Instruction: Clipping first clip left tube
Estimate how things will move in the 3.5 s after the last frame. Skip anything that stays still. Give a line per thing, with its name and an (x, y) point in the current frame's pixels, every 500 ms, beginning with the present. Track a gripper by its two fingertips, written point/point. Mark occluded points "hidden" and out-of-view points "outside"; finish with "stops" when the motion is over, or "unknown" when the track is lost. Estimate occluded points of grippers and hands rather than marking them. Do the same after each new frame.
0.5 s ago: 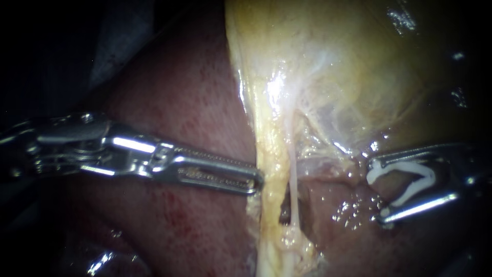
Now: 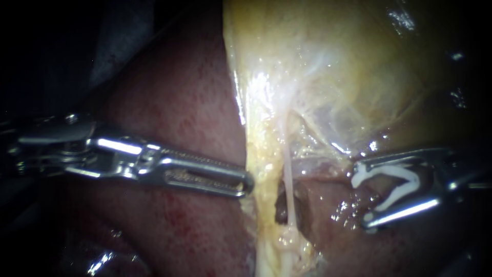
white surgical clip: (385, 189) (348, 202) (310, 214) (276, 225) (259, 231) (257, 234) (264, 235) (252, 238)
thick yellowish duct: (265, 201) (260, 202) (255, 202) (251, 203) stops
left gripper: (254, 181)/(251, 187) (247, 184)/(244, 191) (239, 187)/(237, 194) (234, 190)/(231, 197) stops
right gripper: (355, 165)/(364, 225) (319, 181)/(324, 236) (283, 196)/(285, 246) (251, 209)/(249, 255) (237, 214)/(233, 256) (235, 217)/(230, 258) (241, 219)/(236, 261) (231, 222)/(226, 264)

